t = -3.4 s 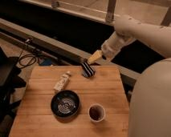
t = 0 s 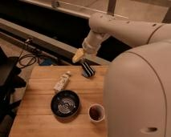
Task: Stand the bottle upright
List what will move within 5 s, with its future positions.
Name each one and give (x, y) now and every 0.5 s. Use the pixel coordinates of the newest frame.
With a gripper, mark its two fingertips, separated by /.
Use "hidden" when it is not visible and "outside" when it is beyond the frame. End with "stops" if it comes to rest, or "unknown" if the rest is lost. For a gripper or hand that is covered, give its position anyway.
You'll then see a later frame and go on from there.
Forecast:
robot's right gripper: (76, 62)/(92, 59) (74, 62)/(90, 59) (67, 65)/(83, 63) (66, 67)/(83, 66) (62, 69)/(79, 67) (61, 70)/(78, 68) (67, 68)/(80, 69) (66, 69)/(79, 69) (64, 70)/(78, 68) (62, 70)/(76, 68) (61, 71)/(75, 69)

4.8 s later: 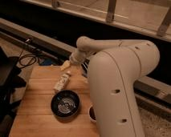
robot's right gripper: (62, 71)/(76, 68) (60, 72)/(74, 69) (58, 74)/(72, 70) (58, 75)/(72, 72) (60, 76)/(74, 73) (63, 72)/(76, 70) (62, 72)/(76, 71) (62, 73)/(75, 71) (62, 73)/(75, 72) (61, 74)/(74, 73) (61, 75)/(73, 74)

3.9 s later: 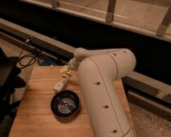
robot's right gripper: (62, 73)/(75, 72) (61, 74)/(74, 73) (60, 75)/(73, 74) (63, 75)/(70, 75) (64, 77)/(65, 77) (64, 77)/(65, 77) (64, 77)/(65, 77) (61, 77)/(68, 77) stops

